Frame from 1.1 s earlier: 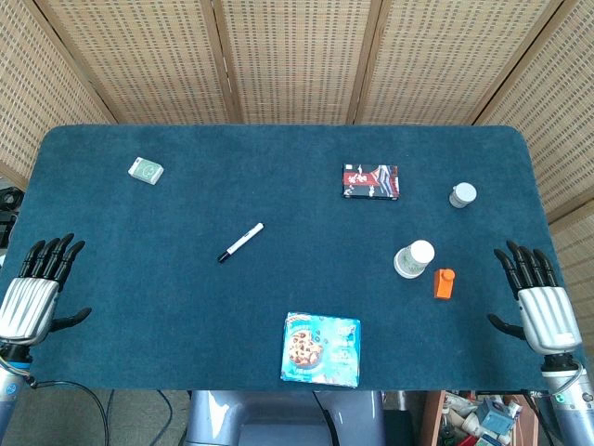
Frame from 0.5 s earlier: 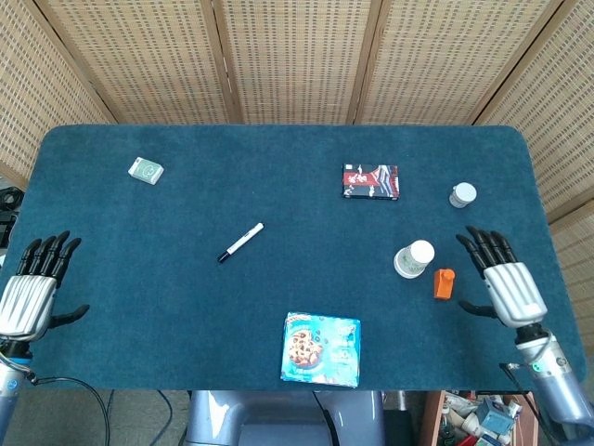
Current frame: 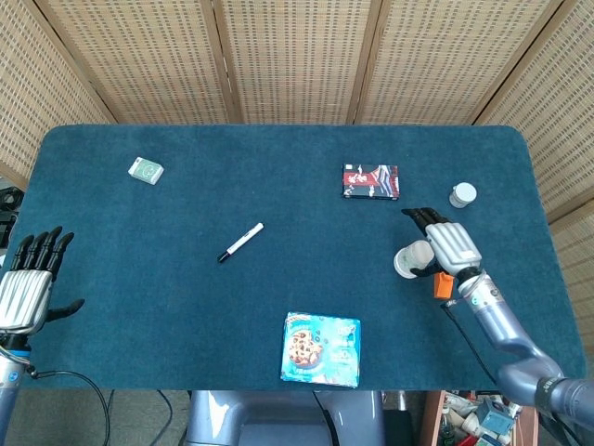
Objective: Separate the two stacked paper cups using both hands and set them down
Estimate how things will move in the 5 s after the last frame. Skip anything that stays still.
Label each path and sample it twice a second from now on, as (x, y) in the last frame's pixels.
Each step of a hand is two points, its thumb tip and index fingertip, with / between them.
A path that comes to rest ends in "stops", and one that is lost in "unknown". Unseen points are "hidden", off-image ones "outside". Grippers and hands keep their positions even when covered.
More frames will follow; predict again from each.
white paper cup with green print: (414, 259) (414, 259) (413, 259) (407, 259) (377, 250) (334, 242) (319, 236) (313, 229) stops
white paper cup with blue flowers: (412, 261) (412, 261) (411, 261) (406, 261) (374, 252) (332, 243) (316, 237) (310, 230) stops
left robot hand: (84, 301)/(72, 233) (81, 299)/(71, 232) (81, 298)/(71, 231) (84, 297)/(73, 230) (120, 262)/(124, 199) (206, 242)/(216, 211) (251, 239)/(258, 216) (272, 239)/(277, 218) (281, 235)/(284, 217) (284, 231)/(288, 218) (284, 229)/(287, 219)
right robot hand: (411, 270)/(402, 211) (412, 270)/(405, 223) (418, 271)/(412, 241) (411, 271)/(407, 242) (381, 262)/(381, 230) (340, 252)/(343, 219) (325, 245)/(329, 212) (319, 237)/(326, 206) stops

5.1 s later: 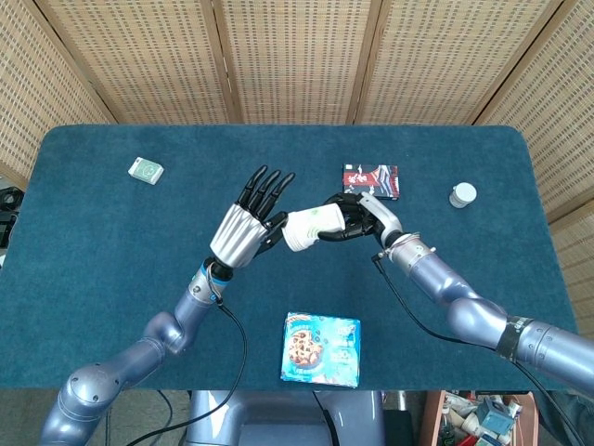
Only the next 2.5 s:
white paper cup with green print: (313, 227) (316, 226) (325, 225) (345, 224) (368, 227) (372, 238)
white paper cup with blue flowers: (310, 228) (307, 228) (287, 227) (232, 225) (159, 233) (127, 242)
left robot hand: (284, 229)/(287, 219) (282, 228)/(284, 219) (263, 228)/(265, 217) (211, 225)/(215, 214) (147, 229)/(156, 219) (123, 236)/(134, 225)
right robot hand: (319, 235)/(325, 203) (323, 235)/(328, 204) (331, 234)/(336, 203) (349, 235)/(355, 202) (373, 239)/(375, 203) (397, 250)/(387, 189)

